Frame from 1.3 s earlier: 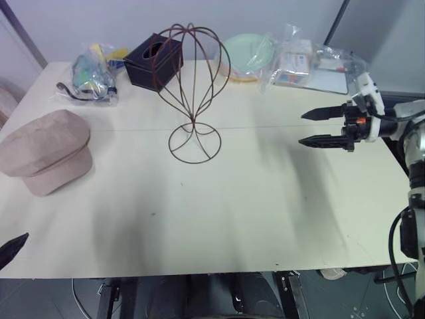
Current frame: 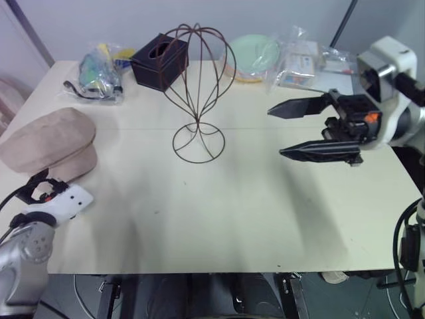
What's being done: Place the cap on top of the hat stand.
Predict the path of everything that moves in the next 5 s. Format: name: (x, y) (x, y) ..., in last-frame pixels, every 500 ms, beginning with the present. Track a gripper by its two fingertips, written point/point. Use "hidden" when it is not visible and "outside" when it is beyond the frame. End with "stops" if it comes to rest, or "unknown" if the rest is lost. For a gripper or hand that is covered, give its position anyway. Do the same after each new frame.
beige cap: (52, 146) (54, 141) (61, 118) (179, 3) (188, 37) (197, 72) (196, 77) (194, 77) (193, 78) (188, 78) (186, 76)
left gripper: (48, 168)/(53, 177) (58, 159)/(60, 162) (60, 126)/(62, 129) (143, 0)/(147, 4) (156, 49)/(157, 53) (169, 97)/(167, 101) (152, 111)/(151, 123) (132, 135)/(124, 127) (112, 159)/(98, 132) (112, 152)/(97, 124) (113, 151)/(96, 124)
right gripper: (279, 152)/(267, 113) (275, 140)/(268, 102) (285, 126)/(284, 93) (316, 117)/(322, 88) (310, 121)/(319, 93) (304, 125)/(316, 98) (277, 125)/(285, 111) (248, 125)/(248, 130) (220, 124)/(212, 149) (194, 117)/(191, 141) (190, 116)/(192, 125)

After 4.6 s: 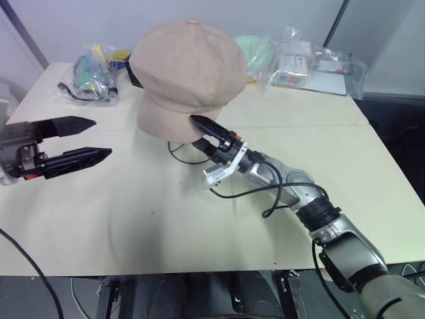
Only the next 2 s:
beige cap: (187, 78) (185, 75) (178, 61) (171, 73) (174, 78)
left gripper: (112, 150)/(96, 123) (113, 152)/(96, 124) (114, 152)/(97, 125) (108, 147)/(90, 120) (107, 146)/(89, 118)
right gripper: (190, 116)/(188, 139) (191, 116)/(193, 121) (196, 92)/(198, 97) (188, 111)/(190, 115) (202, 123)/(201, 144)

